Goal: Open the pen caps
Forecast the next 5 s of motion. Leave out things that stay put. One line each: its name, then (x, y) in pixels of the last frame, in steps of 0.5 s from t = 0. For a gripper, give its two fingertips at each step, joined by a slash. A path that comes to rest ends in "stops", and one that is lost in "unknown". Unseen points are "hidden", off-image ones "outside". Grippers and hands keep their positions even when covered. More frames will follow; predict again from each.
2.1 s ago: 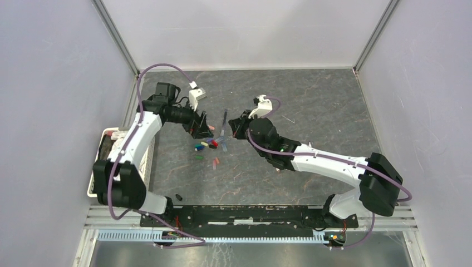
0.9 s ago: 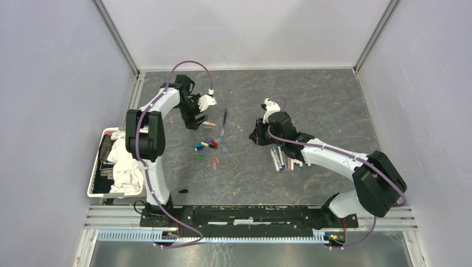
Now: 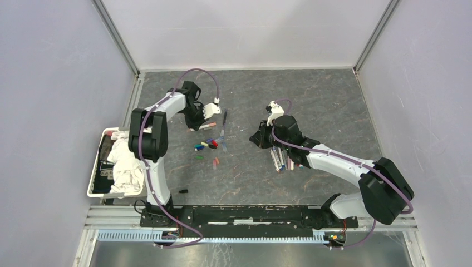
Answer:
white marker with orange tip: (203, 128) (206, 124) (212, 120) (219, 117) (225, 114) (230, 131) (229, 151) (225, 158) (225, 161) (226, 162) (229, 159)
pale orange marker cap: (213, 125) (215, 118) (220, 112) (225, 106) (230, 100) (230, 118) (223, 139) (218, 147) (218, 151) (218, 153) hidden
robot's left gripper: (197, 129)/(197, 129) (201, 128)/(201, 128) (215, 119)/(215, 119) (221, 120)/(221, 120) (223, 122)/(223, 122) (220, 124)/(221, 135) (213, 125)/(207, 146) (221, 140)/(211, 151) (217, 143)/(216, 144) stops
robot's right gripper: (251, 138)/(251, 138) (249, 137)/(250, 137) (236, 132)/(241, 131) (225, 117)/(229, 117) (223, 115)/(223, 115) (234, 121)/(234, 121) (229, 158)/(229, 158) (221, 160)/(221, 160) (222, 163)/(222, 163) (223, 159)/(225, 158) (220, 157)/(221, 156)

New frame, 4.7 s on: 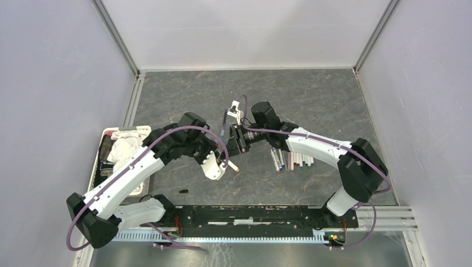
white marker with orange tip: (227, 162) (230, 158) (231, 156) (230, 156) (237, 161) (266, 173) (286, 157) (291, 158) stops
robot's left gripper: (214, 145)/(214, 146) (215, 141)/(214, 143) (219, 141)/(214, 150) (218, 146)/(217, 148) (218, 144)/(217, 145) (195, 130)/(195, 132) (203, 150)/(203, 151) (203, 149)/(203, 156) (208, 127)/(212, 144) (203, 107)/(213, 124) (197, 96)/(211, 111)
robot's right gripper: (221, 158)/(223, 156) (221, 157)/(221, 157) (221, 157)/(221, 157) (219, 157)/(219, 157) (225, 159)/(225, 159) (257, 175)/(258, 174) (280, 149)/(280, 149) (285, 148)/(286, 148) stops

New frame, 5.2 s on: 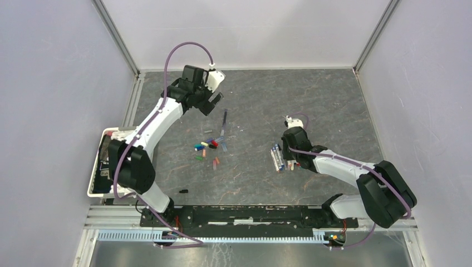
thin dark purple pen: (224, 122) (224, 122) (224, 122) (224, 122) (229, 122) (239, 128) (245, 144) (244, 159) (249, 163) stops
clear pen cap: (222, 133) (222, 133) (222, 133) (222, 133) (224, 131) (229, 134) (232, 146) (231, 158) (233, 161) (235, 162) (236, 164)
robot's left gripper: (194, 93)/(210, 107) (196, 95)/(212, 108) (211, 106)/(225, 117) (219, 121)/(228, 127) (227, 125)/(227, 125) (238, 126)/(238, 126) (239, 149)/(239, 149) (241, 160)/(241, 160) (241, 162)/(241, 162) (243, 164)/(243, 164) (238, 143)/(234, 159)
robot's right gripper: (284, 151)/(286, 151) (283, 151)/(286, 151) (286, 155)/(286, 155) (285, 147)/(286, 147) (289, 150)/(290, 150) (280, 144)/(286, 143) (259, 144)/(266, 137) (254, 159)/(258, 154) (252, 166)/(254, 163) (249, 165)/(249, 165) (252, 169)/(252, 169)

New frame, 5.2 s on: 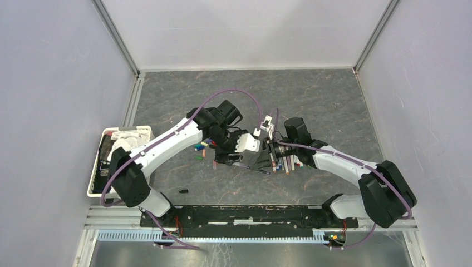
thin dark purple pen: (249, 167) (251, 165) (254, 165) (264, 170) (275, 173) (282, 164) stops
clear pen cap: (236, 164) hidden hidden hidden hidden hidden (231, 143) stops
robot's left gripper: (235, 149)/(232, 165) (238, 161)/(237, 163) (237, 162)/(237, 163) (234, 154)/(234, 155) (216, 136)/(216, 137) (231, 145)/(232, 145) (229, 138)/(231, 151) (209, 97)/(221, 113) (183, 91)/(199, 102) (173, 109)/(191, 116) (172, 113)/(189, 115)
robot's right gripper: (251, 168)/(251, 168) (250, 164)/(250, 164) (245, 169)/(245, 169) (248, 166)/(248, 166) (266, 176)/(266, 176) (280, 155)/(280, 155) (292, 152)/(292, 152) (292, 152)/(295, 151) (293, 147)/(297, 146) (315, 127)/(336, 132) (333, 136)/(353, 142)

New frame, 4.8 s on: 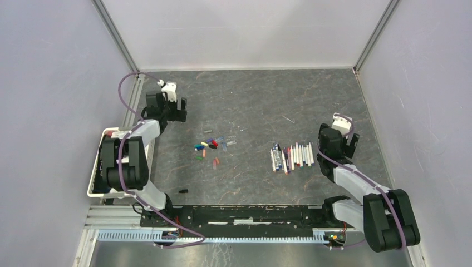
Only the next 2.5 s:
robot's left gripper: (168, 109)/(186, 112) (174, 114)/(191, 116) (173, 126)/(190, 128) stops
robot's right gripper: (330, 136)/(351, 142) (330, 139)/(350, 144) (328, 130)/(349, 135) (323, 128)/(344, 131) (323, 128)/(345, 131) unknown

